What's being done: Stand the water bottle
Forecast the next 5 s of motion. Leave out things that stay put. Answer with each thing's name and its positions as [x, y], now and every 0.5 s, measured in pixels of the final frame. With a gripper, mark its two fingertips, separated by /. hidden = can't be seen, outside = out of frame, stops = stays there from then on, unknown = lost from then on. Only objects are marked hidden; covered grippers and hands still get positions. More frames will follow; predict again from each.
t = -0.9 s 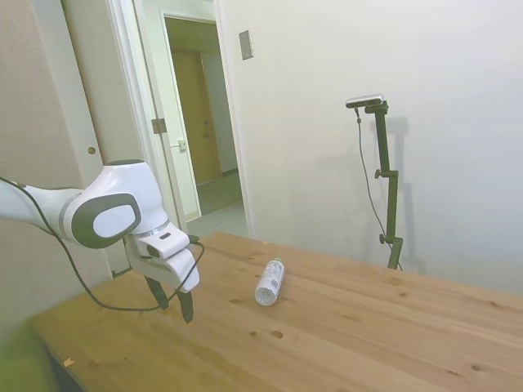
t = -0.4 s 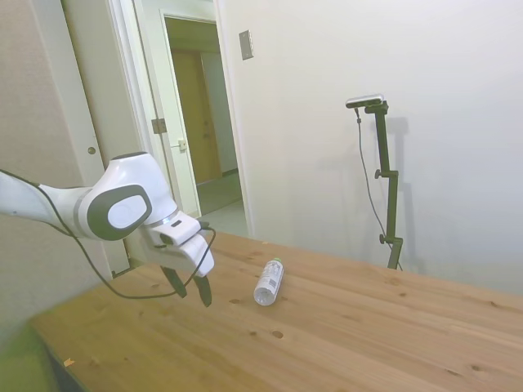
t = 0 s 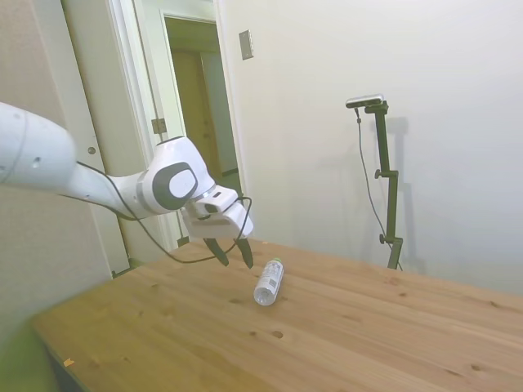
water bottle with green cap: [270, 282] [270, 282] [270, 282] [270, 282] [270, 282] [270, 282] [265, 282] [261, 272] [259, 245] [259, 247] [260, 255]
gripper: [250, 265]/[228, 263] [279, 247]/[259, 247] [292, 260]/[272, 260] [291, 263]/[272, 263] [289, 266]/[269, 265] [287, 265]/[271, 264] [287, 268]/[279, 267] [275, 248]/[269, 247] [265, 217]/[260, 216] [257, 224]/[253, 223] [258, 233]/[255, 232]

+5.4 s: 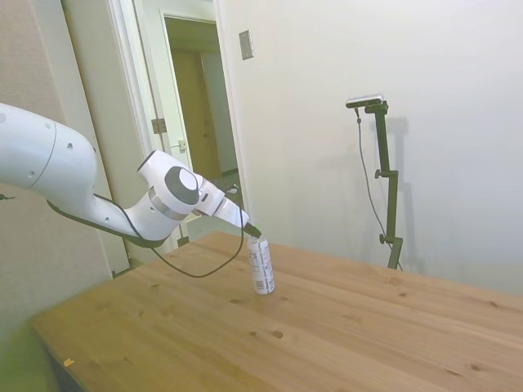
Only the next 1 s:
gripper: [258, 234]/[254, 232] [257, 228]/[249, 223] [229, 239]/[212, 233]

